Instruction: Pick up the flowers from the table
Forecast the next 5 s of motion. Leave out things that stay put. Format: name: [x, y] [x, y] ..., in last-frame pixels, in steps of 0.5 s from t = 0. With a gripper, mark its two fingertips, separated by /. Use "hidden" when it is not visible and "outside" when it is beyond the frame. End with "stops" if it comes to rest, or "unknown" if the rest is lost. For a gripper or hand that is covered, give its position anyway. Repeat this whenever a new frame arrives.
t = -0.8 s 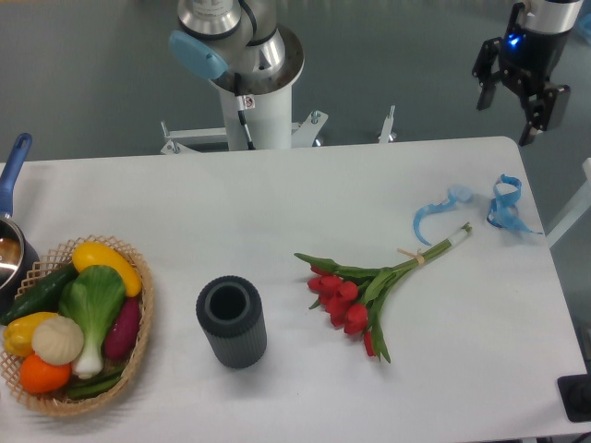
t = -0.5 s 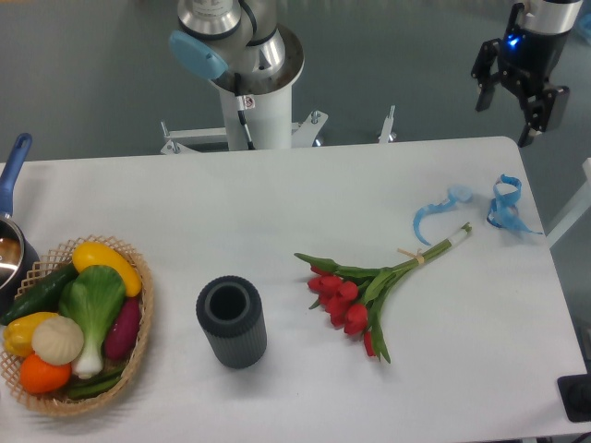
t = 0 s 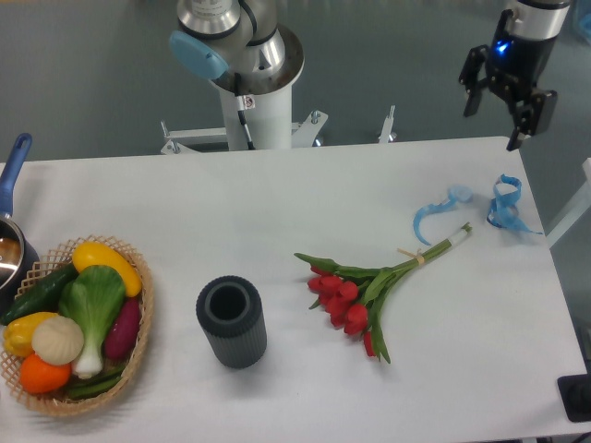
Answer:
bouquet of red tulips: [369, 288] [369, 288] [369, 288] [369, 288] [369, 288] [369, 288] [369, 288] [370, 287] [372, 285] [383, 280] [384, 269]
gripper: [510, 145]/[471, 114] [484, 171]/[438, 142] [454, 227]/[405, 201] [417, 265]/[375, 234] [408, 279]/[374, 245] [402, 295]/[369, 261] [393, 298]/[362, 263] [389, 294]/[366, 268] [382, 286]/[375, 278] [397, 281]/[390, 274] [406, 270]/[396, 265]

